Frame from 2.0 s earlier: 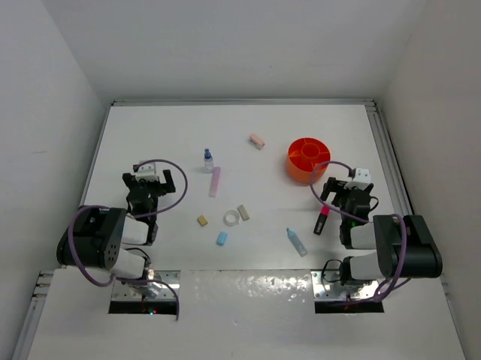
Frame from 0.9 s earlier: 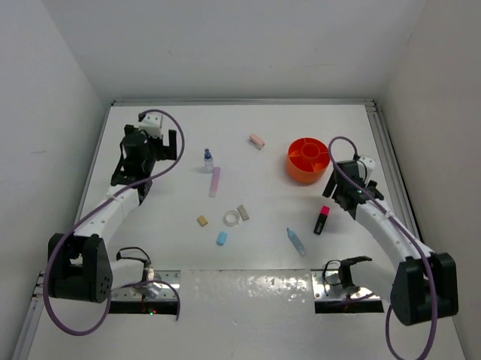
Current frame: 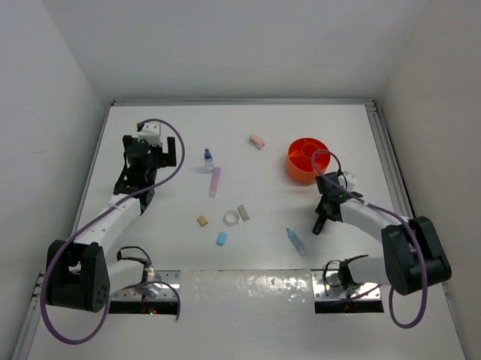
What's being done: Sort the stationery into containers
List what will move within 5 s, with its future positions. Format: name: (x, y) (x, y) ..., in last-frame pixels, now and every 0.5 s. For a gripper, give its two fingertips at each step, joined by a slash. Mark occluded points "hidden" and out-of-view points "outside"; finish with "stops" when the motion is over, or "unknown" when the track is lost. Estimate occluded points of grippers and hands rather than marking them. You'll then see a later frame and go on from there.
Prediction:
black highlighter with pink cap: (322, 220) (326, 165) (328, 142) (322, 150) (321, 154) (322, 157) (323, 160) stops
robot's left gripper: (141, 146)/(171, 147) (142, 146)/(171, 147) (142, 143)/(171, 144) (142, 142)/(172, 144) (142, 141)/(172, 142) (143, 140)/(172, 142) (170, 143)/(188, 153) (207, 168)/(219, 186) (218, 223)/(232, 232) (212, 230)/(225, 237) (213, 235)/(222, 239)
robot's right gripper: (323, 211)/(328, 214) (322, 164)/(328, 163) (324, 134)/(329, 132) (319, 140)/(324, 139) (317, 148)/(322, 147) (311, 151)/(328, 148) (314, 137)/(334, 131) (304, 181)/(321, 179) (302, 229)/(315, 227) (299, 240)/(312, 239) (296, 240)/(308, 239)

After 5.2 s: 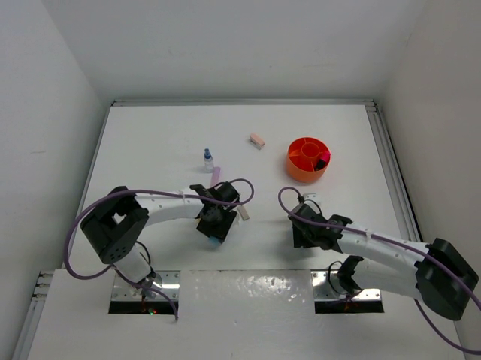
light blue highlighter body: hidden hidden hidden (284, 211) (275, 205) (266, 204) (265, 205) (267, 205) (264, 203) (258, 201) (250, 202)
light blue highlighter cap: (216, 238) (216, 237) hidden hidden (233, 179) (234, 180) (234, 182) stops
robot's left gripper: (210, 236)/(222, 241) (214, 239)/(219, 241) (225, 227)/(229, 230) (228, 184)/(231, 190) (232, 171)/(234, 176) (235, 175)/(235, 180) (235, 179)/(235, 183) (234, 179)/(234, 183) stops
robot's right gripper: (296, 240)/(309, 239) (298, 241)/(310, 240) (300, 239)/(304, 238) (282, 207)/(286, 206) (268, 200)/(272, 198) (263, 205)/(267, 202) (263, 203)/(267, 200) (265, 205)/(269, 202) (262, 202)/(266, 199) (257, 200)/(261, 197) (248, 201)/(252, 198)

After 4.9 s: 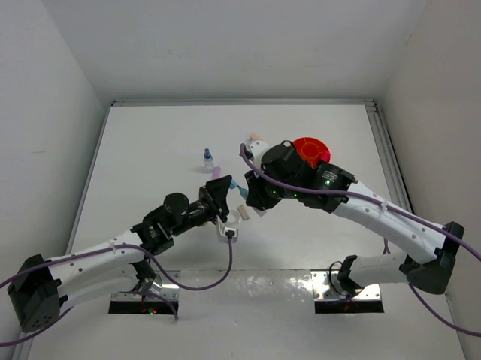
light blue highlighter body: (251, 201) (249, 203) (249, 204) (248, 202) (245, 202) (244, 208) (246, 220) (246, 221) (248, 223) (253, 224) (259, 224)
light blue highlighter cap: (232, 183) (232, 183) (233, 184) (234, 186) (234, 189) (233, 198) (235, 209) (235, 210) (237, 213) (242, 219) (246, 224)
robot's left gripper: (232, 178)/(231, 181) (232, 177)/(231, 180) (234, 178)/(234, 182) (236, 182)/(235, 185) (236, 186)/(235, 188) (236, 196)/(234, 199) (237, 207)/(235, 210) (238, 209)/(236, 212) (238, 212)/(237, 215) (242, 216)/(241, 220) (250, 228)/(249, 232)
robot's right gripper: (249, 201)/(253, 198) (248, 204)/(251, 201) (247, 204)/(251, 201) (245, 199)/(249, 196) (243, 200)/(246, 197) (241, 207)/(244, 204) (242, 217)/(245, 215) (242, 218)/(246, 216) (244, 220)/(247, 218) (250, 224)/(253, 222) (248, 215)/(260, 206)

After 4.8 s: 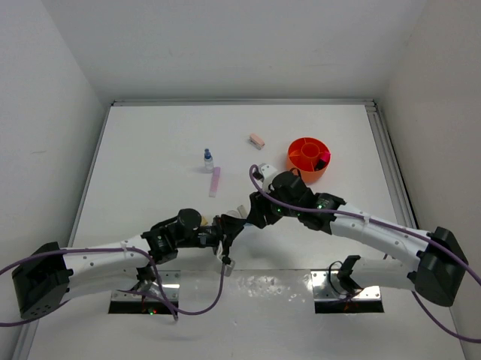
light blue highlighter body: (257, 223) (261, 227) (263, 230) (262, 231) (262, 231) (262, 230) (264, 231) (265, 232) stops
light blue highlighter cap: (244, 223) (248, 226) (250, 228) (250, 229) (250, 228) (250, 227) (252, 229) (254, 229) (255, 229) hidden hidden
robot's left gripper: (247, 224)/(245, 228) (251, 229)/(249, 233) (251, 230)/(249, 233) (250, 231)/(248, 234) (251, 230)/(249, 233) (251, 229)/(249, 232) (253, 231)/(251, 234) (256, 230)/(254, 233) (256, 232)/(254, 235) (261, 231)/(258, 234) (262, 230)/(260, 233)
robot's right gripper: (248, 218)/(257, 211) (252, 217)/(269, 201) (271, 230)/(281, 204) (268, 239)/(272, 213) (263, 240)/(265, 221) (262, 237)/(263, 229) (264, 241)/(265, 235) (266, 240)/(267, 234) (267, 241)/(268, 235) (272, 241)/(272, 235) (272, 240)/(273, 233)

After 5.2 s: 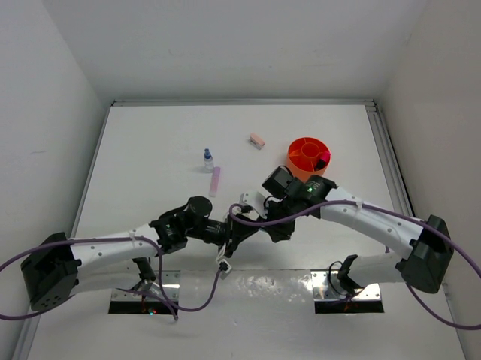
light blue highlighter body: (268, 229) (264, 219) (267, 204) (270, 168) (260, 163) (258, 163) (259, 163) (260, 163) (260, 165) stops
light blue highlighter cap: hidden (251, 214) (255, 197) (266, 156) (259, 148) (260, 149) (262, 149) (264, 150) (264, 152) (266, 154) (267, 157)
robot's left gripper: (262, 230)/(259, 232) (264, 224)/(251, 240) (259, 212)/(254, 234) (254, 190)/(259, 210) (251, 177)/(265, 194) (255, 173)/(265, 183) (256, 174)/(264, 182) (255, 172)/(265, 183) (253, 172)/(265, 188) (258, 180)/(261, 183) (257, 181)/(260, 184)
robot's right gripper: (272, 239)/(273, 233) (264, 229)/(265, 223) (262, 212)/(264, 206) (263, 177)/(268, 172) (247, 162)/(253, 158) (247, 161)/(253, 158) (247, 162)/(254, 159) (247, 163)/(254, 160) (247, 165)/(253, 163) (248, 167)/(254, 165) (249, 169)/(255, 167)

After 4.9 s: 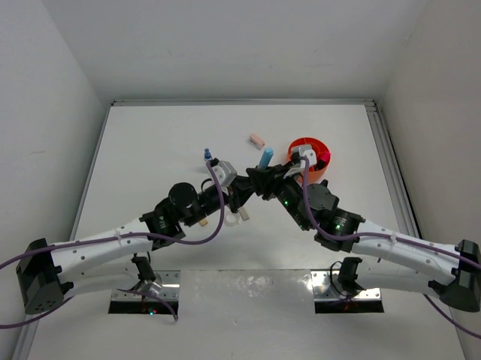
light blue highlighter body: (262, 167) (262, 170) (260, 171) (257, 171) (268, 166) (312, 148) (323, 153) (320, 157) hidden hidden hidden
light blue highlighter cap: (267, 156) (268, 159) (266, 159) (262, 159) (272, 154) (310, 133) hidden (324, 146) hidden hidden hidden
robot's left gripper: (257, 180)/(260, 183) (257, 182)/(259, 185) (254, 181)/(257, 185) (253, 182)/(256, 186) (244, 170)/(264, 196) (222, 170)/(246, 192) (209, 171)/(235, 188) (204, 169)/(231, 184) (206, 168)/(232, 183) (224, 171)/(232, 175) (208, 186)/(223, 192)
robot's right gripper: (248, 168)/(254, 167) (245, 173)/(261, 168) (242, 172)/(265, 163) (251, 165)/(258, 163) (253, 164)/(260, 162) (329, 135)/(335, 136) (323, 142)/(328, 142) (317, 151)/(323, 151) (311, 152)/(327, 151) (312, 144)/(332, 141) (295, 157)/(315, 150)

